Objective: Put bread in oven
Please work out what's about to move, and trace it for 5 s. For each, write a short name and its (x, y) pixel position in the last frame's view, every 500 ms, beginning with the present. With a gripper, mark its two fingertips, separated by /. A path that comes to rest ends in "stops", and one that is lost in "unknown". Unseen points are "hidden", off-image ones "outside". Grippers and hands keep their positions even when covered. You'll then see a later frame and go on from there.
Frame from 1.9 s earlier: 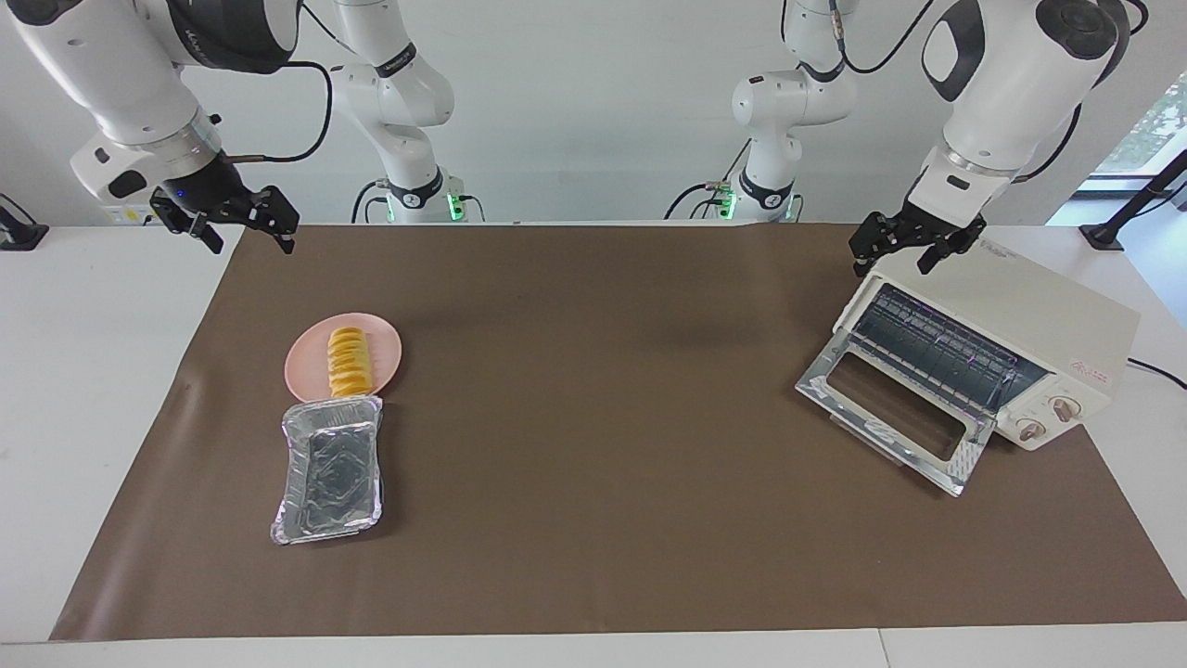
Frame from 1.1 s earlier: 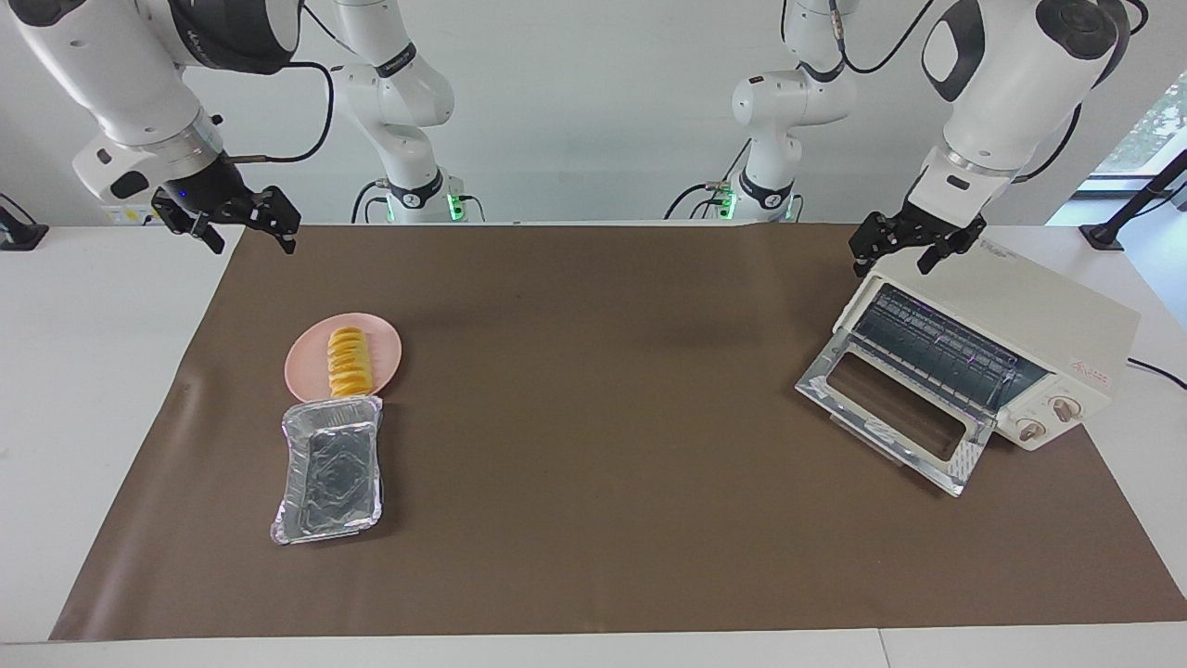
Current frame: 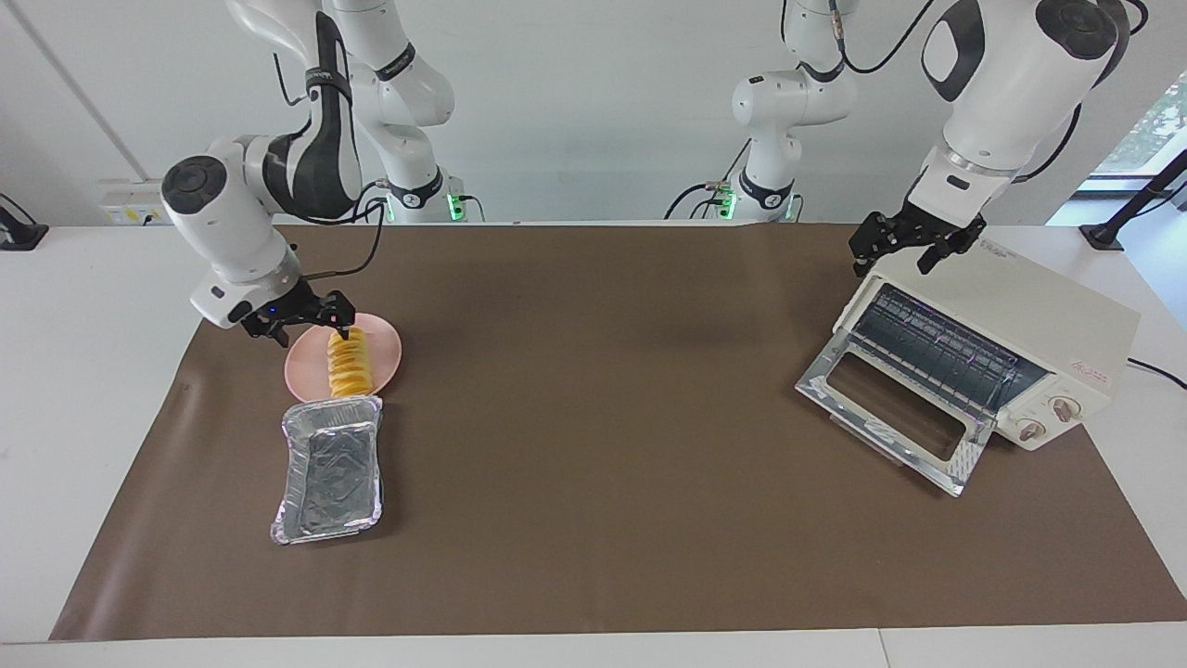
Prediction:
yellow ridged bread: (349, 362) (349, 362) (349, 362) (354, 363) (333, 345) (302, 390) (302, 454) (333, 484) (343, 477) stops
robot's right gripper: (285, 342)/(341, 336) (317, 348)/(368, 340) (335, 354)/(375, 348) (345, 350)/(363, 348) (323, 323)/(342, 321) (289, 366)/(311, 362) (277, 435)/(301, 431) (315, 466)/(341, 460) (323, 459)/(350, 453) (293, 453)/(352, 440) (242, 453)/(303, 440)

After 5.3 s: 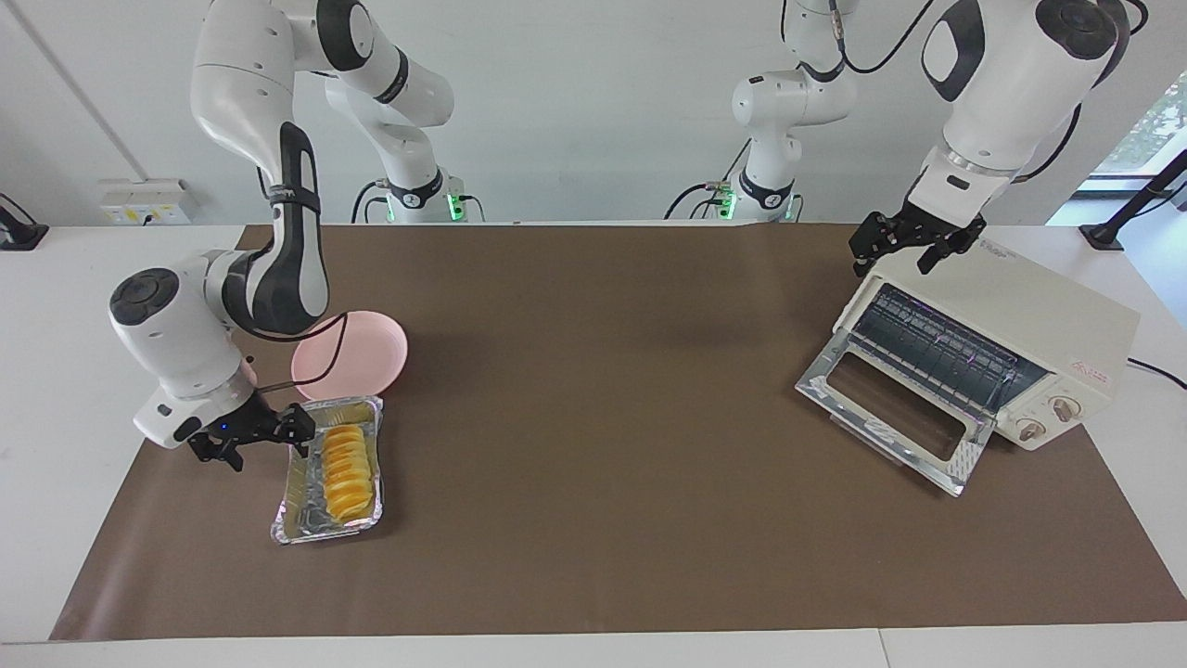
yellow ridged bread: (347, 471) (347, 471) (346, 471) (342, 471) (382, 465) (474, 452) (576, 432) (621, 428) (655, 429) stops
aluminium foil tray: (330, 469) (330, 469) (330, 469) (325, 469) (367, 463) (461, 448) (568, 426) (615, 422) (651, 423) stops
robot's right gripper: (241, 466)/(302, 454) (251, 482)/(308, 470) (271, 482)/(313, 473) (294, 477)/(295, 477) (312, 470)/(313, 470) (424, 457)/(426, 457) (531, 428)/(532, 428) (591, 426)/(592, 426) (610, 427)/(613, 427) (575, 423)/(617, 422) (462, 413)/(522, 411)

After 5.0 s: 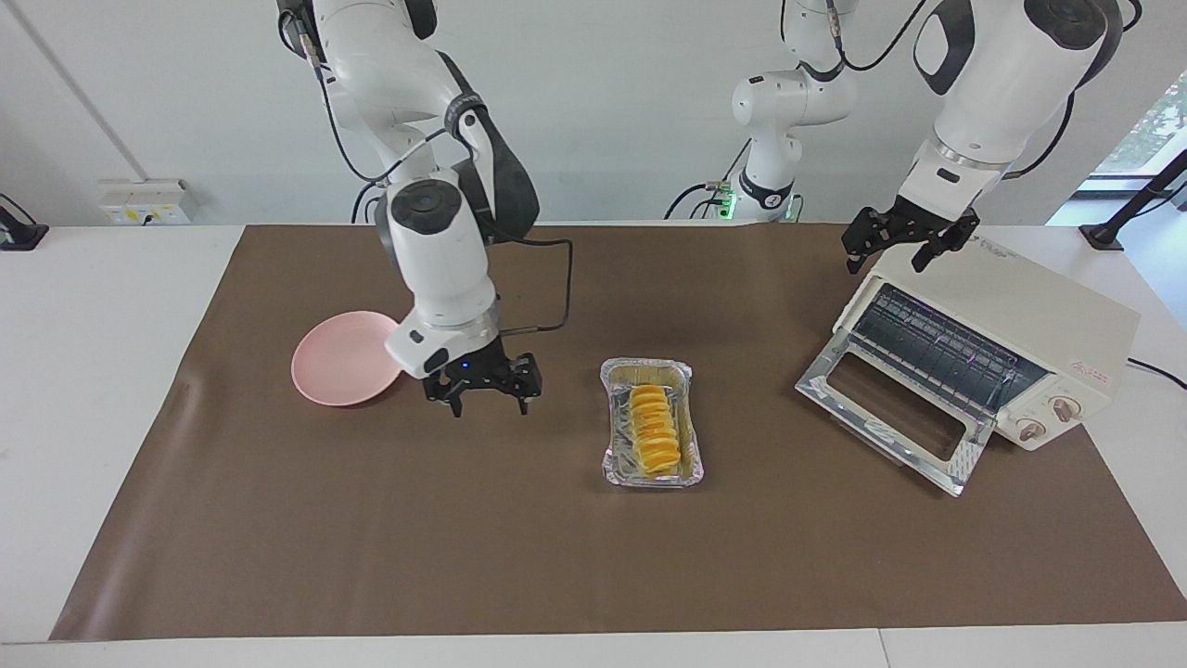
yellow ridged bread: (655, 429) (655, 429) (655, 429) (655, 429) (655, 429) (653, 429) (662, 422) (714, 402) (787, 386) (822, 389) (859, 387)
aluminium foil tray: (651, 423) (651, 423) (651, 423) (651, 423) (651, 423) (649, 423) (659, 416) (711, 400) (781, 391) (821, 391) (859, 387)
robot's left gripper: (858, 269)/(918, 267) (793, 277)/(853, 276) (641, 384)/(699, 380) (583, 422)/(636, 418) (578, 429)/(630, 423) (585, 434)/(623, 427) (612, 422)/(613, 422) (676, 414)/(677, 414) (753, 424)/(753, 423) (799, 429)/(799, 428) (839, 423)/(839, 422)
robot's right gripper: (461, 413)/(521, 411) (294, 373)/(363, 366) (233, 276)/(304, 273) (250, 283)/(315, 283) (246, 277)/(311, 281) stops

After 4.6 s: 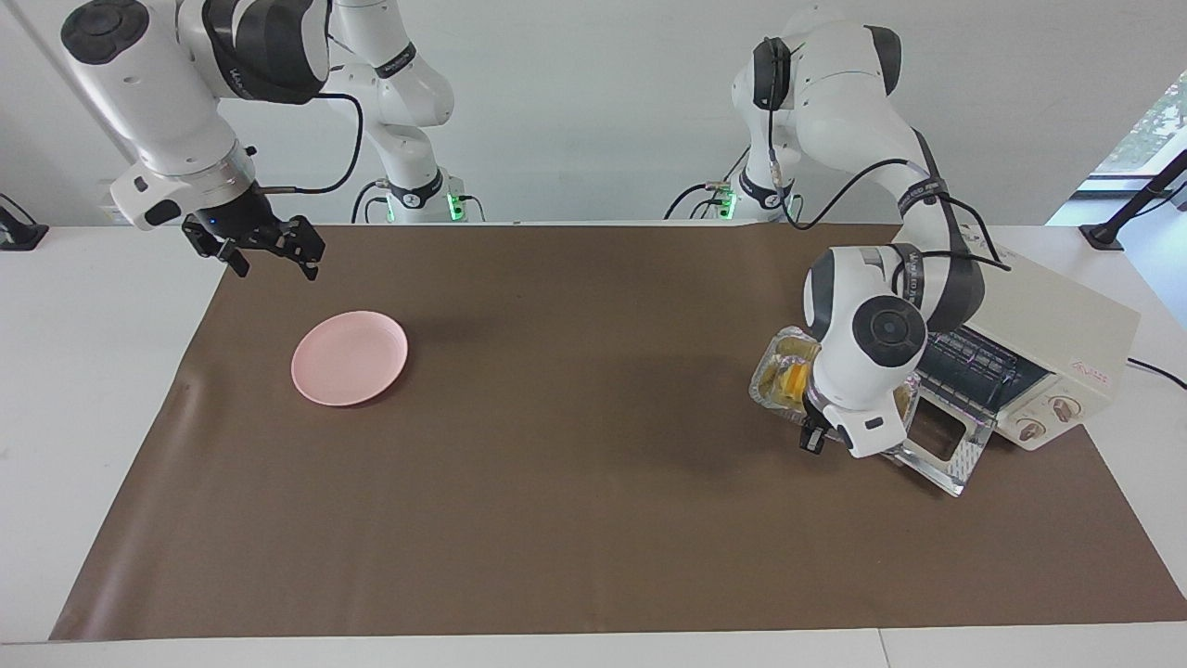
yellow ridged bread: (829, 390) (866, 386) (893, 382) (927, 378) (938, 375) (936, 370) (935, 367) (935, 362) (940, 357) stops
aluminium foil tray: (829, 392) (866, 386) (895, 384) (929, 381) (940, 377) (937, 372) (937, 369) (937, 364) (941, 360) stops
robot's left gripper: (811, 429)/(811, 428) (843, 422)/(843, 421) (867, 421)/(867, 420) (908, 415)/(909, 415) (916, 411)/(917, 411) (913, 403)/(913, 403) (912, 403)/(912, 402) (913, 395)/(914, 395) (917, 392)/(917, 391) (920, 388)/(921, 387) (922, 384)/(922, 383)

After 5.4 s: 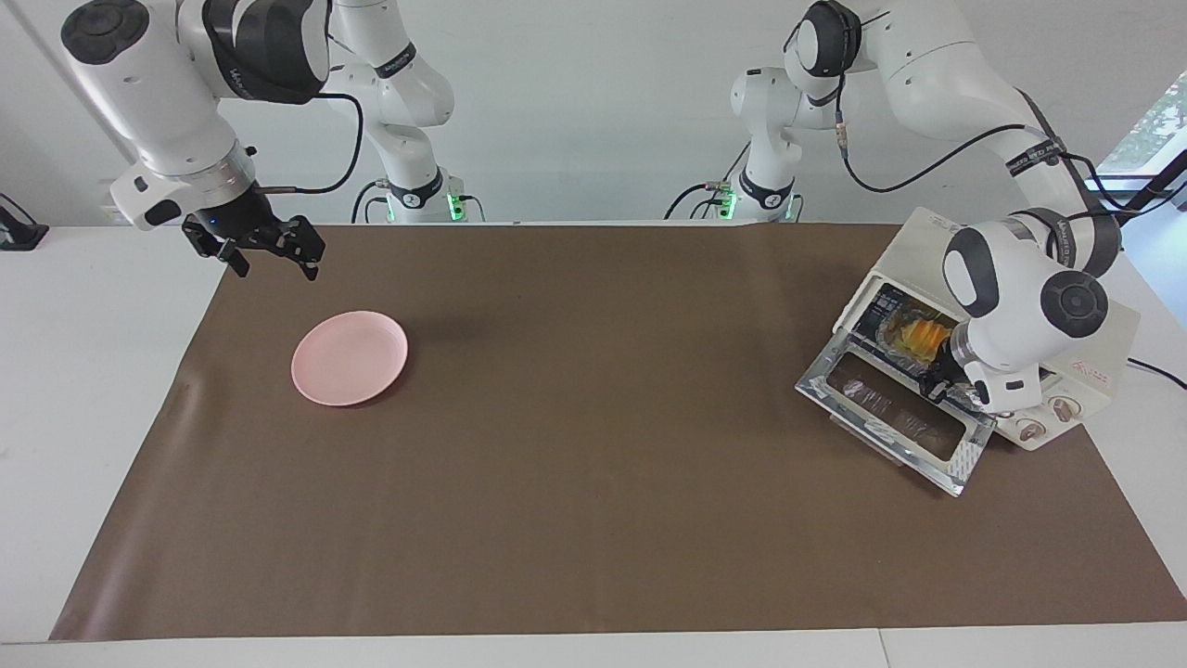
robot's left gripper: (926, 381)/(927, 380) (926, 383)/(926, 383) (916, 398)/(936, 367) (913, 402)/(941, 362) (904, 400)/(934, 361) (905, 380)/(938, 340) (909, 352)/(944, 314) (915, 312)/(958, 280) (909, 284)/(960, 263) (880, 249)/(934, 235) (886, 248)/(945, 241)

